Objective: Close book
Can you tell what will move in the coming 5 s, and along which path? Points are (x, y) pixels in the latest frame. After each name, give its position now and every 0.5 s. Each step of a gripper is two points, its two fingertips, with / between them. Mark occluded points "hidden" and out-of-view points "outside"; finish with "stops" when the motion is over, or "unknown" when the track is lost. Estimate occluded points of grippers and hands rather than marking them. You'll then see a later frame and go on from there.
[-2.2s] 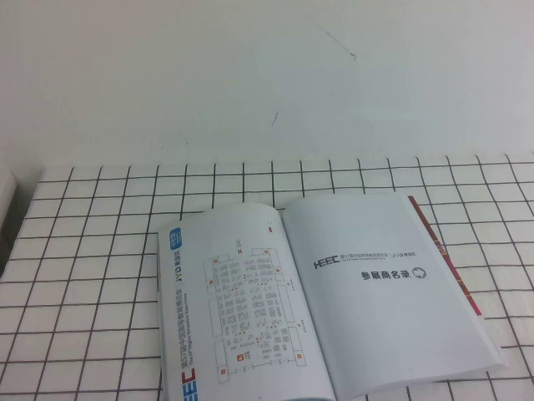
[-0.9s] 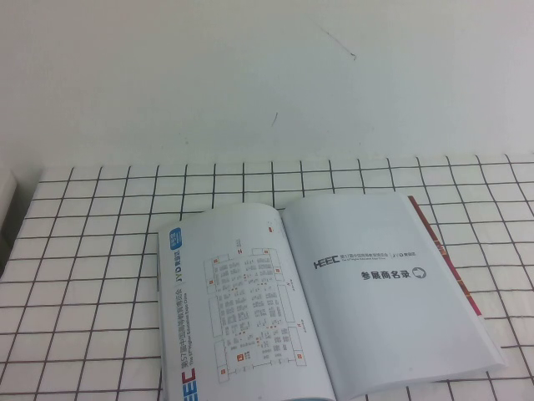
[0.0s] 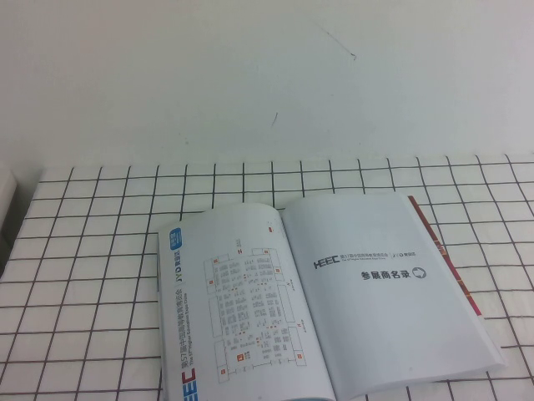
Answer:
left gripper: outside outside outside outside outside outside outside outside (88, 297)/(91, 313) (154, 302)/(155, 317) (159, 307)/(160, 318)

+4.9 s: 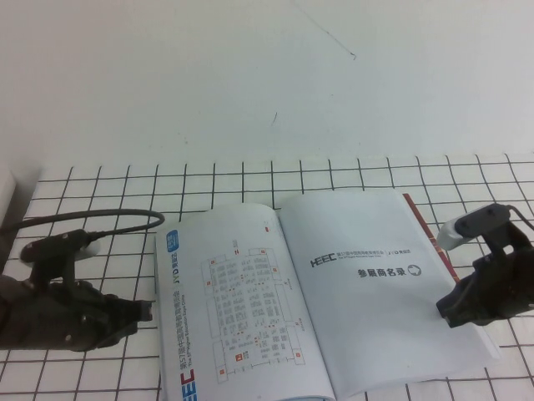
white catalogue book: (314, 297) (317, 296) (350, 281) (378, 270) (383, 278) (386, 283) stops
left gripper: (151, 305)/(152, 317) (190, 315)/(190, 326) (257, 283)/(257, 295) (306, 239)/(302, 260) (280, 150)/(266, 210) (230, 96)/(215, 183) (85, 185)/(108, 243) (83, 237)/(87, 390) (92, 286)/(91, 399) (83, 299)/(79, 399) (65, 312)/(55, 399)

